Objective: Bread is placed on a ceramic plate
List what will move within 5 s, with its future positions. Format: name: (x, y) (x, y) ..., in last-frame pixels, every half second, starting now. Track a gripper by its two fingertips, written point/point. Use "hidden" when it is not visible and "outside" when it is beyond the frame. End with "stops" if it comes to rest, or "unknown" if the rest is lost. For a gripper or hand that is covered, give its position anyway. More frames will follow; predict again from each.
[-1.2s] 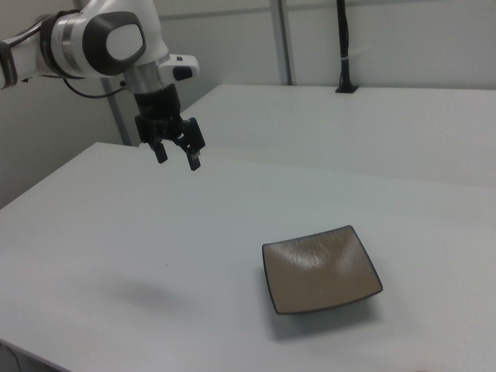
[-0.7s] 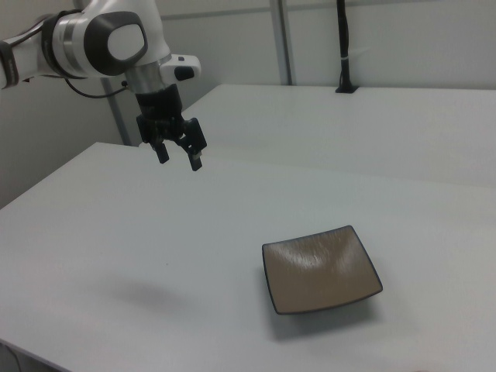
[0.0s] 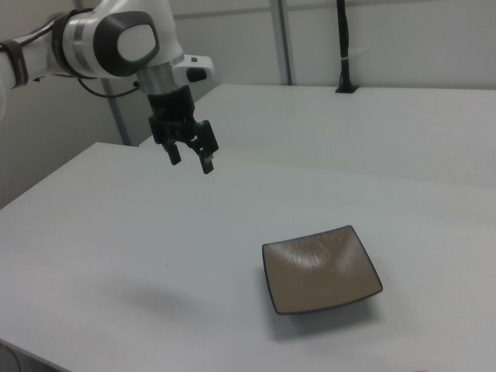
gripper: (208, 172)/(178, 164) (244, 177)/(216, 165) (300, 196)/(271, 182) (361, 258)/(331, 237) (418, 325)/(382, 299) outside/(400, 354) outside/(403, 370) outside outside (431, 319)/(422, 312) (384, 260)/(374, 253)

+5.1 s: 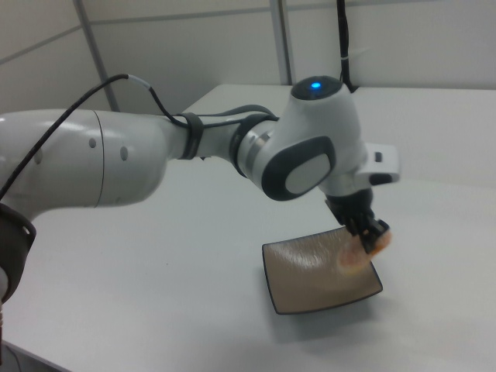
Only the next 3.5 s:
oval bread roll: (363, 250) (345, 257) (327, 264) (309, 271) stops
gripper: (370, 249)/(361, 243) (317, 254)/(309, 248) (313, 271)/(297, 259) (327, 259)/(300, 237) (321, 214)/(293, 193) (267, 183)/(239, 166) (216, 172)/(187, 163) (204, 171)/(176, 163)

